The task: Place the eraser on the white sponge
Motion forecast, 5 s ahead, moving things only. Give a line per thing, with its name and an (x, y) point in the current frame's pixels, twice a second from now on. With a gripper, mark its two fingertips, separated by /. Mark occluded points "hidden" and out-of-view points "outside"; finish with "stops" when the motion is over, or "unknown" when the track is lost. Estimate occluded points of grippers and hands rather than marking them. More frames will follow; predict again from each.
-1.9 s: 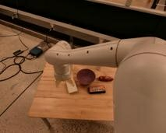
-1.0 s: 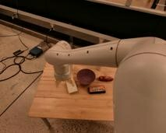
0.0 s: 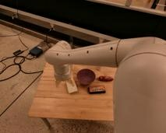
robot's right gripper: (58, 87)/(74, 86) (58, 87)/(74, 86) (66, 89)/(81, 84) (79, 91)/(90, 82) (91, 91)/(99, 81) (93, 90)/(101, 81) (94, 91)/(102, 82) (93, 94)/(100, 84) (93, 97)/(99, 86) (95, 98)/(101, 87) (98, 95)/(103, 85)

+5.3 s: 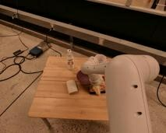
black eraser with orange label: (98, 90) (98, 90) (99, 88) (102, 89) (95, 85) (87, 81) (78, 79) (70, 80) (69, 82) (70, 84) (71, 84)
robot's right gripper: (98, 95)/(102, 85) (99, 93)/(101, 88) (101, 90)/(101, 89) (105, 91)/(105, 90) (101, 87)/(102, 86) (91, 83)/(92, 82) (82, 80)/(82, 79) (74, 81)/(74, 80) (72, 84)/(72, 83) (73, 85)/(73, 85) (73, 87)/(75, 84)

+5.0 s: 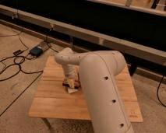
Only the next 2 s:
robot's right gripper: (73, 87)/(75, 84) (72, 90)/(77, 80) (71, 92)/(77, 79) (71, 89)/(76, 77) (71, 85)/(77, 72)

